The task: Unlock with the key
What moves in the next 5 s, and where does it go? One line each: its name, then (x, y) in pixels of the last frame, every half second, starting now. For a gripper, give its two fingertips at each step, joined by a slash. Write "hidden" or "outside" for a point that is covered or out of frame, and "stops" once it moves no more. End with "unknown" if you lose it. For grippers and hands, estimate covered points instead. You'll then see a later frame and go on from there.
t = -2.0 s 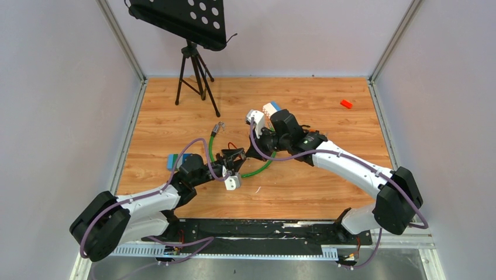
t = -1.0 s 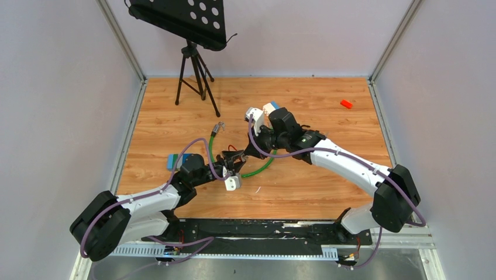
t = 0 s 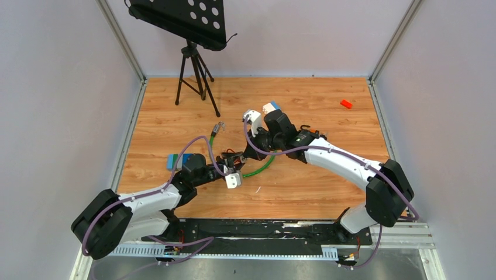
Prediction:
robot's left gripper: (243, 154)/(245, 162) (243, 151)/(245, 158) (243, 150)/(246, 158) (242, 149)/(245, 156) (241, 149)/(245, 156) (240, 149)/(243, 156) (238, 145)/(242, 152) (239, 146)/(243, 153) (240, 148)/(244, 155) stops

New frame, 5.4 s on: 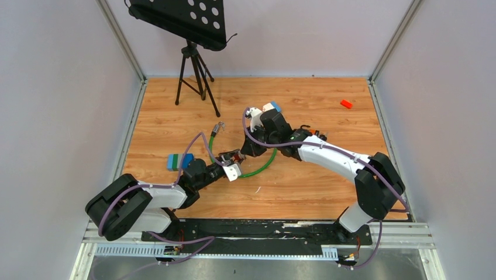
red cable padlock: (236, 159) (235, 160) (236, 162) (239, 160) (242, 158) (245, 153) (246, 153) (254, 154) (255, 156) stops
small metal keys: (242, 155) (241, 157) (241, 160) (245, 158) (249, 155) (254, 150) (256, 149) (265, 143) (291, 135) (304, 132) (304, 133)
robot's left gripper: (240, 151)/(244, 158) (239, 153)/(242, 160) (240, 156)/(243, 164) (244, 158)/(246, 165) (246, 152)/(249, 159) (251, 144)/(253, 152) (253, 144)/(256, 155) (252, 141)/(257, 161) (257, 129)/(264, 146) (256, 140)/(267, 152) (256, 143)/(266, 151)
robot's right gripper: (242, 152)/(242, 152) (239, 154)/(240, 154) (240, 157)/(240, 157) (244, 158)/(244, 157) (247, 151)/(247, 151) (254, 144)/(254, 144) (255, 145)/(256, 144) (259, 142)/(259, 142) (295, 130)/(295, 130) (304, 127)/(305, 127) (304, 128)/(305, 128)

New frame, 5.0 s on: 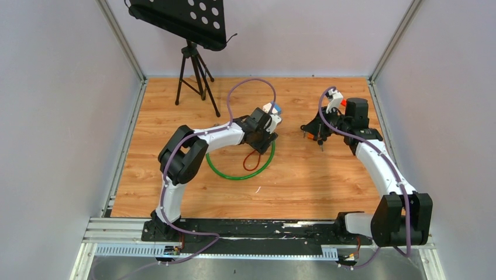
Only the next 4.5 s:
red cable padlock: (253, 158) (252, 156) (255, 155) (258, 154) (249, 157) (239, 160) (242, 162) (245, 164) stops
small metal keys: (304, 133) (304, 135) (295, 139) (286, 144) (272, 151) (259, 158) (257, 162) (257, 166) stops
robot's left gripper: (256, 143)/(266, 151) (261, 147)/(265, 151) (263, 140)/(265, 147) (261, 151)/(261, 159) (247, 163)/(248, 170) (243, 157)/(246, 164) (246, 160)/(248, 167) (250, 163)/(252, 170) stops
robot's right gripper: (304, 128)/(305, 128) (304, 129)/(304, 129) (300, 131)/(300, 131) (283, 138)/(283, 138) (269, 146)/(269, 146) (257, 154)/(257, 154) (253, 156)/(253, 156) (256, 162)/(256, 162) stops

